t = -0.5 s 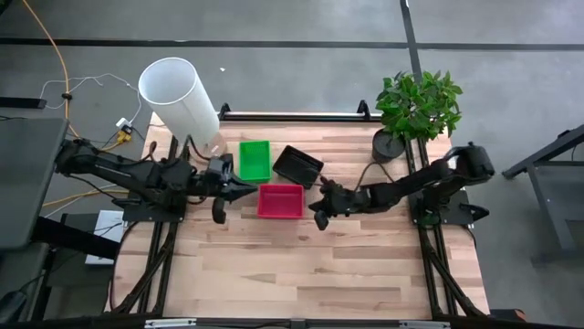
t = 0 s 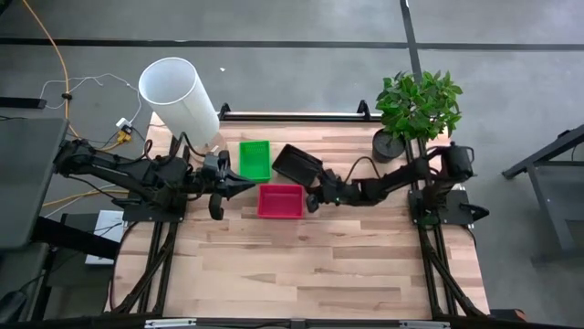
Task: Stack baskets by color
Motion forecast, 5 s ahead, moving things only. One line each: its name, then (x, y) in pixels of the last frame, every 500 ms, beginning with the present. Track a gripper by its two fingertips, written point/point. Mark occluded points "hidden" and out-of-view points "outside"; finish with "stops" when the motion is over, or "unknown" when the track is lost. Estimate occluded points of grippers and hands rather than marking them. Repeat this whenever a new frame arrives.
robot's left gripper: (255, 183)/(255, 183) (254, 186)/(254, 186) (248, 188)/(248, 188) (239, 190)/(239, 190) (225, 187)/(225, 187) (219, 189)/(219, 189) (227, 191)/(227, 191) stops
robot's right gripper: (306, 192)/(306, 192) (307, 178)/(307, 178) (312, 177)/(312, 177) (318, 174)/(318, 174) (318, 174)/(318, 174) (318, 173)/(318, 173) (318, 174)/(318, 174) (334, 183)/(334, 183) (366, 190)/(366, 190) (361, 198)/(361, 198) (360, 199)/(360, 199)

